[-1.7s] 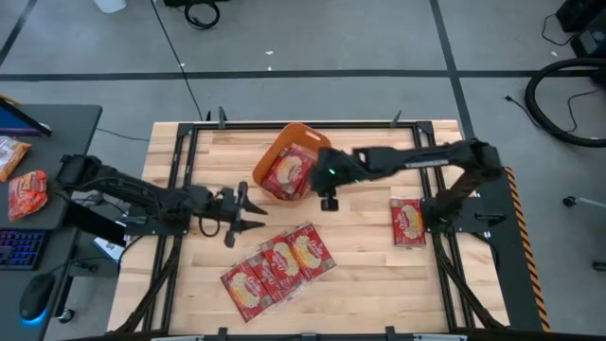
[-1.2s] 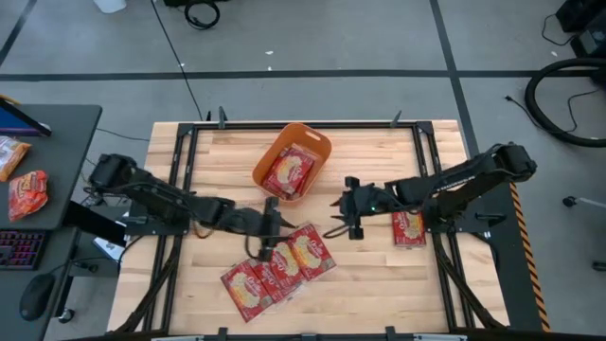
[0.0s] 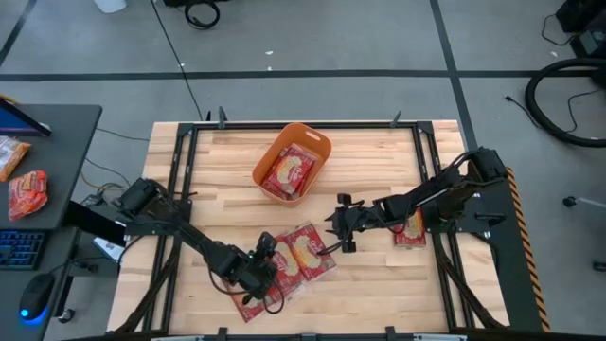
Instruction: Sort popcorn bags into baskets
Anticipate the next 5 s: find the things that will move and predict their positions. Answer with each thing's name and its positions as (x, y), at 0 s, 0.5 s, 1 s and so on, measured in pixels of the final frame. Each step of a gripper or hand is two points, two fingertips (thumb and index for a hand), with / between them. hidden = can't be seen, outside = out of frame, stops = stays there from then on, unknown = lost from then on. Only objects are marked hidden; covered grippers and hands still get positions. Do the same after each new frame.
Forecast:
red popcorn bag: (283, 263) (284, 262) (285, 233) (289, 172) stops
robot's left gripper: (276, 253)/(270, 264) (271, 257)/(271, 258) (291, 230)/(291, 231) (286, 177)/(287, 177) (288, 164)/(294, 168) (295, 226)/(294, 237) (276, 269)/(272, 280) (270, 275)/(265, 285) (266, 273)/(260, 282) (269, 270)/(266, 275) (269, 268)/(269, 269)
robot's right gripper: (325, 231)/(324, 221) (332, 230)/(331, 220) (344, 224)/(344, 214) stops

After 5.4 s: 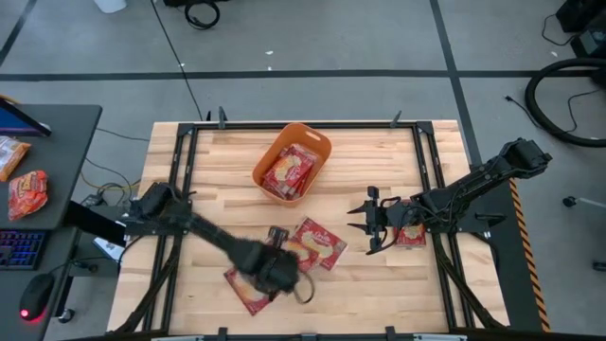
red popcorn bag: (292, 259) (293, 197) (288, 174) (287, 166) stops
red popcorn bag: (251, 284) (251, 284) (251, 284) (251, 284) (251, 284) (251, 284) (249, 287) (248, 288) (265, 273) (297, 228) (303, 175)
robot's left gripper: (282, 258)/(282, 258) (301, 196)/(301, 196) (280, 165)/(281, 166) (294, 214)/(295, 221) (264, 260)/(262, 270) (268, 270)/(266, 280) (260, 275)/(256, 284) (259, 278)/(257, 281) (267, 269)/(267, 269) (299, 223)/(299, 223) (299, 159)/(299, 159)

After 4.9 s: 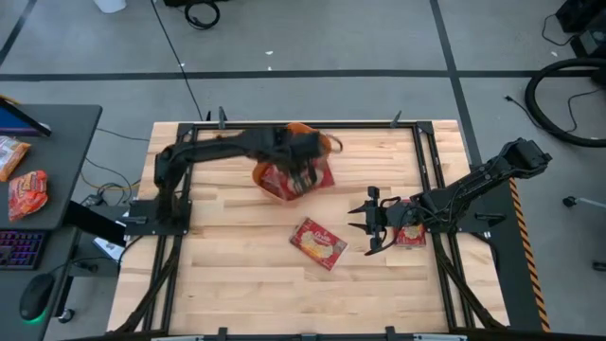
red popcorn bag: (305, 176) (294, 169) (289, 166) stops
red popcorn bag: (318, 243) (318, 243) (318, 243) (318, 243) (318, 243) (318, 243) (316, 242) (316, 220) (308, 192) (295, 169) (293, 162)
robot's left gripper: (301, 168)/(301, 168) (289, 147)/(290, 147) (287, 156)/(292, 165) (311, 218)/(310, 228) (311, 245)/(308, 254) (310, 249)/(307, 258) (306, 251)/(306, 252) (313, 226)/(313, 226) (304, 171)/(304, 171) (287, 158)/(287, 158) (286, 153)/(291, 157)

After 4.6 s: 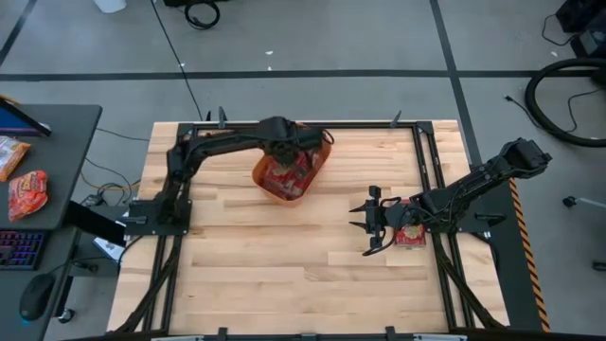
red popcorn bag: (408, 223) (408, 223) (408, 223) (408, 223) (368, 223) (328, 223) (304, 233) (294, 239) (294, 240) (294, 237) (312, 235)
robot's left gripper: (287, 158)/(287, 158) (287, 156)/(293, 161) (307, 195)/(308, 203) (316, 210)/(315, 218) (319, 227)/(317, 234) (308, 240)/(305, 248) (296, 245)/(294, 254) (288, 253)/(287, 269) (284, 252)/(284, 265) (278, 252)/(278, 252) (297, 233)/(297, 233)
robot's right gripper: (349, 222)/(349, 212) (349, 222)/(349, 212) (354, 228)/(354, 218) (362, 223)/(363, 216) (400, 215)/(401, 208) (359, 225)/(359, 218) (354, 223)/(354, 215) (354, 215)/(355, 207) (348, 216)/(349, 208) (347, 218)/(347, 211) (353, 215)/(354, 207)

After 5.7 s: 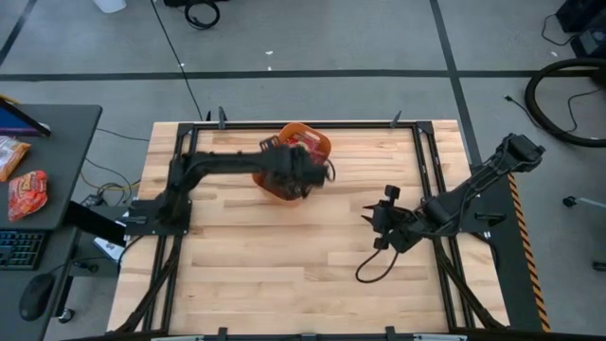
red popcorn bag: (293, 174) (286, 167) (286, 161) stops
robot's left gripper: (282, 164)/(282, 164) (276, 162)/(278, 166) (283, 164)/(286, 171) (275, 167)/(278, 174) (263, 167)/(266, 174) (255, 172)/(257, 177) (242, 175)/(244, 181) (236, 181)/(238, 188) stops
robot's right gripper: (362, 216)/(363, 208) (362, 217)/(363, 210) (366, 218)/(367, 211) (367, 217)/(367, 214) (373, 215)/(373, 214) (380, 213)/(380, 213) (386, 211)/(385, 210) (386, 209)/(386, 209) (385, 200)/(385, 199) stops

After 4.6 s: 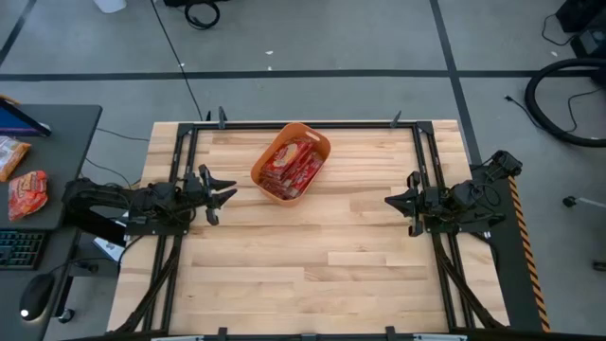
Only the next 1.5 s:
human hand: outside (2, 331)/(18, 310) (17, 299)/(39, 273) (16, 301)/(37, 277)

